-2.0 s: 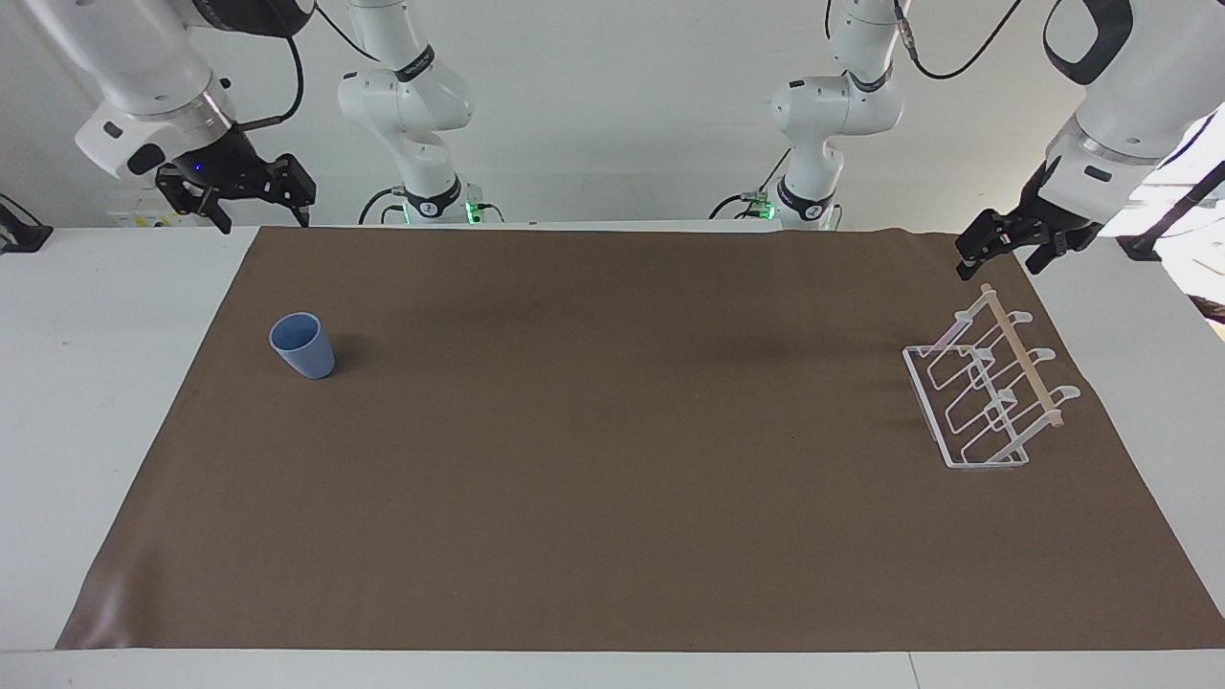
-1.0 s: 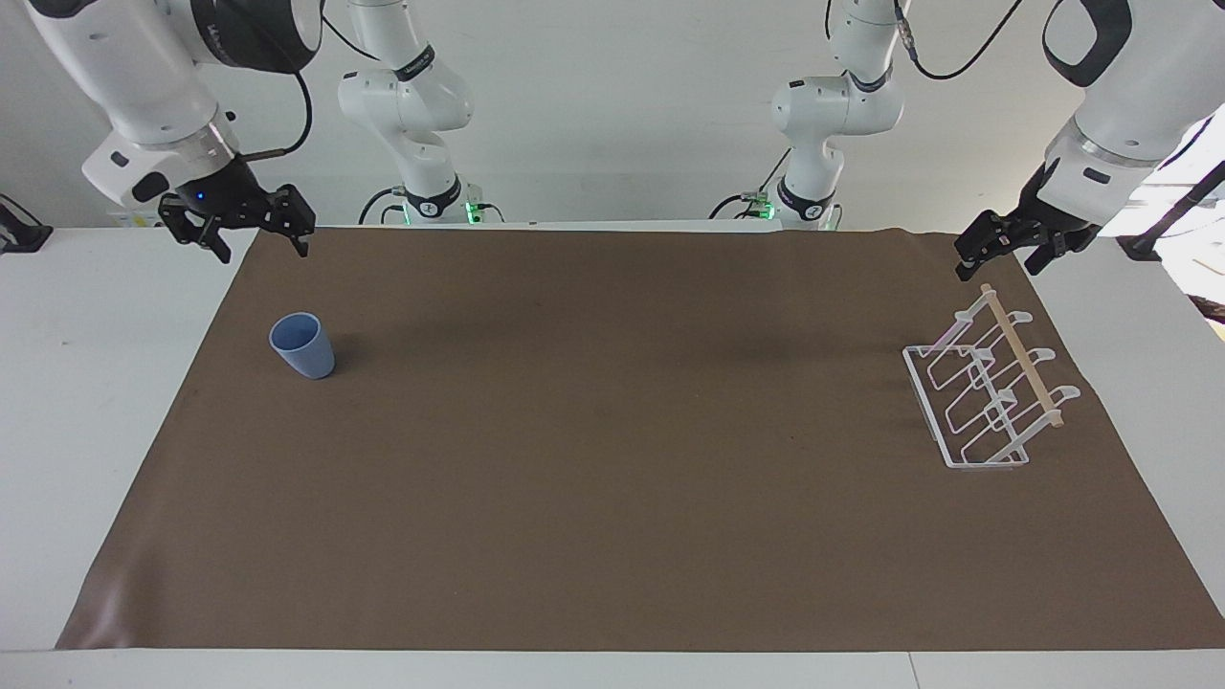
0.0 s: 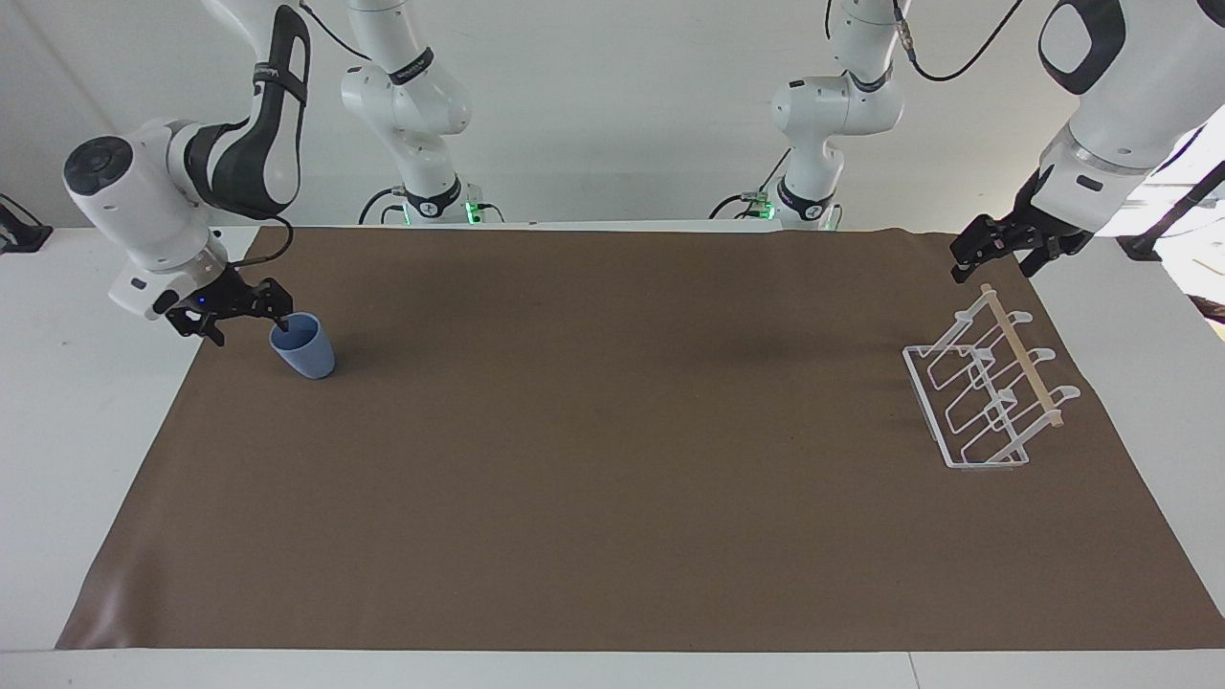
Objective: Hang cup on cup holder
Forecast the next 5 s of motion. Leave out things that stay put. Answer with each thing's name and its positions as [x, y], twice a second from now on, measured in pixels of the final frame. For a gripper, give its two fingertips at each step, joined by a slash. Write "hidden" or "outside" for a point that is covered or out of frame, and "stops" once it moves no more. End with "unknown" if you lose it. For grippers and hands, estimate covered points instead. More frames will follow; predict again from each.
blue cup: [302, 344] [302, 344] [302, 344] [302, 344] [304, 331] [384, 301] [494, 281] [580, 264] [649, 256] [679, 257] [680, 259]
robot's left gripper: [961, 275]/[1026, 269] [960, 275]/[1025, 268] [959, 274]/[1023, 268] [952, 273]/[1015, 265] [946, 272]/[999, 251] [879, 290]/[907, 251] [772, 282]/[778, 240] [704, 278]/[706, 233] [678, 276]/[677, 232] [649, 278]/[652, 235] [654, 285]/[656, 246]
robot's right gripper: [224, 342]/[283, 329] [235, 357]/[290, 344] [252, 358]/[296, 347] [281, 354]/[287, 352] [278, 340]/[281, 339] [368, 314]/[370, 313] [501, 292]/[503, 290] [592, 274]/[594, 273] [643, 265]/[645, 264] [662, 265]/[664, 264] [660, 267]/[662, 266]

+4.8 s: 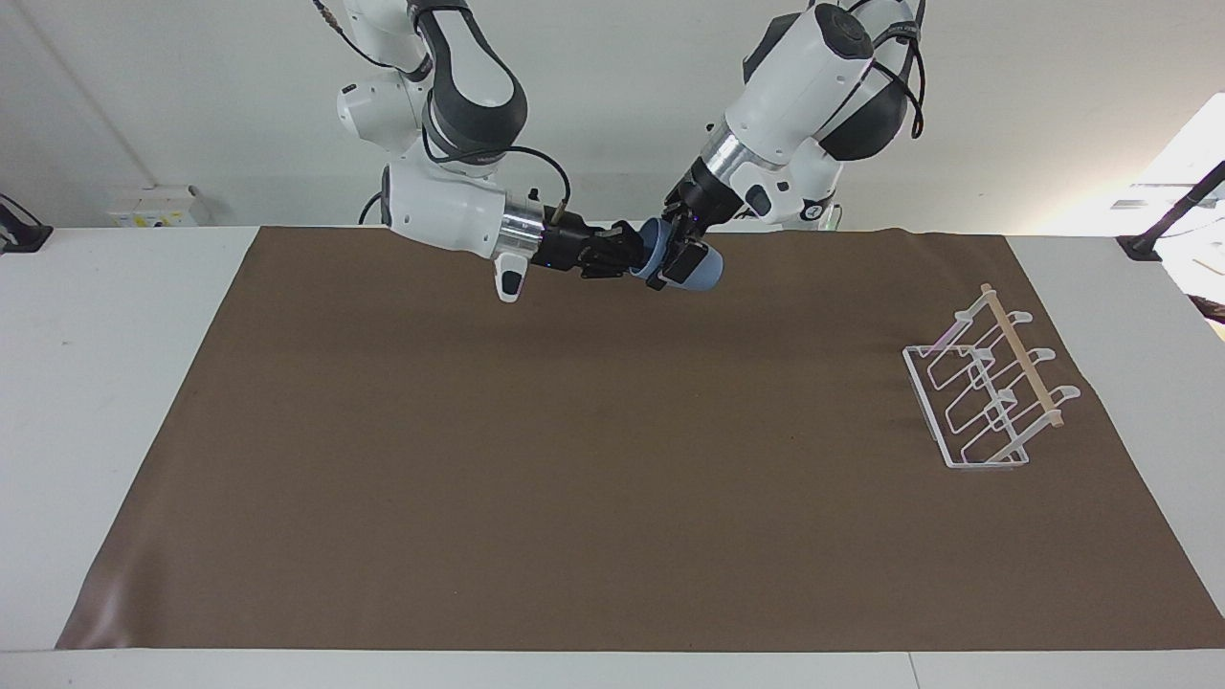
blue cup: [678, 258] [683, 259] [704, 266] [796, 296] [900, 341] [982, 370] [1028, 366] [1022, 373] [1010, 388] [986, 413] [983, 408]
robot's left gripper: [654, 285]/[655, 241] [654, 285]/[656, 247] [676, 293]/[678, 255] [786, 320]/[790, 280] [889, 373]/[895, 326] [997, 401]/[993, 349] [1038, 399]/[1028, 348] [1036, 399]/[1025, 350] [1033, 418]/[1023, 361] [1021, 410]/[1008, 351] [1039, 338]/[1043, 278]
robot's right gripper: [661, 266]/[662, 265] [660, 267]/[662, 266] [612, 288]/[640, 264] [454, 323]/[500, 303] [308, 280]/[373, 272] [245, 218]/[318, 216] [248, 222]/[319, 222] [257, 214]/[326, 213] stops

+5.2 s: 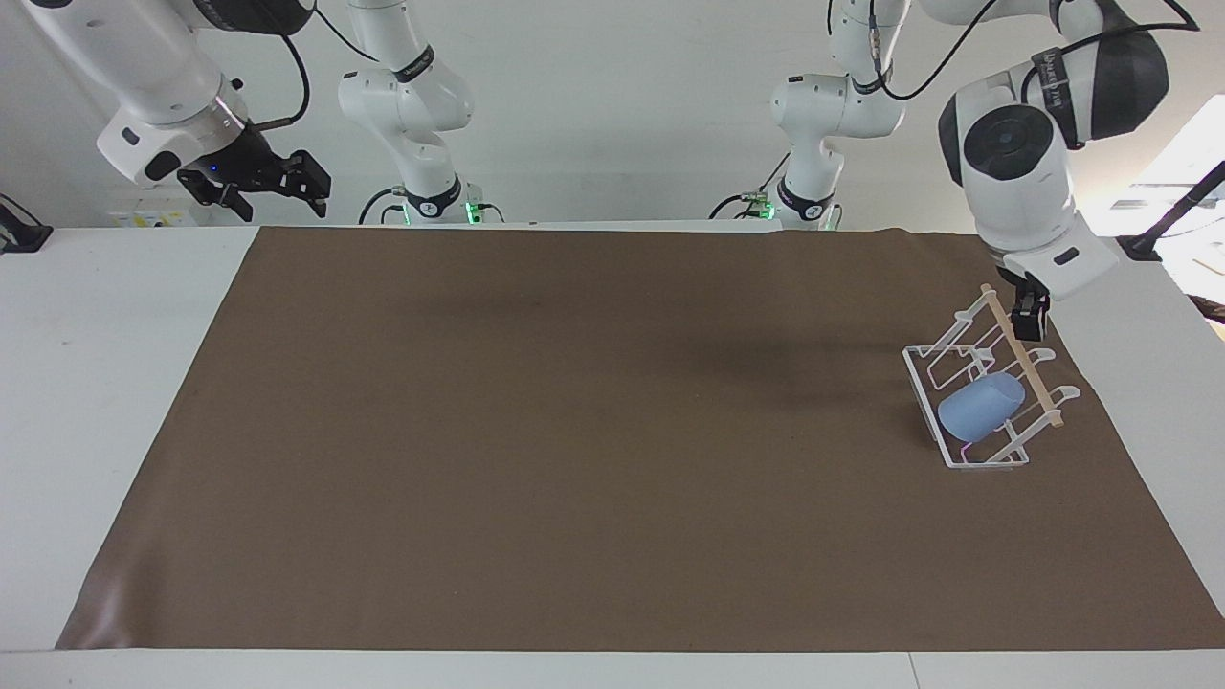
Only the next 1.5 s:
robot's left gripper: [1038, 329]/[1053, 270] [975, 315]/[1022, 274] [947, 284]/[1012, 271] [971, 286]/[1033, 279]

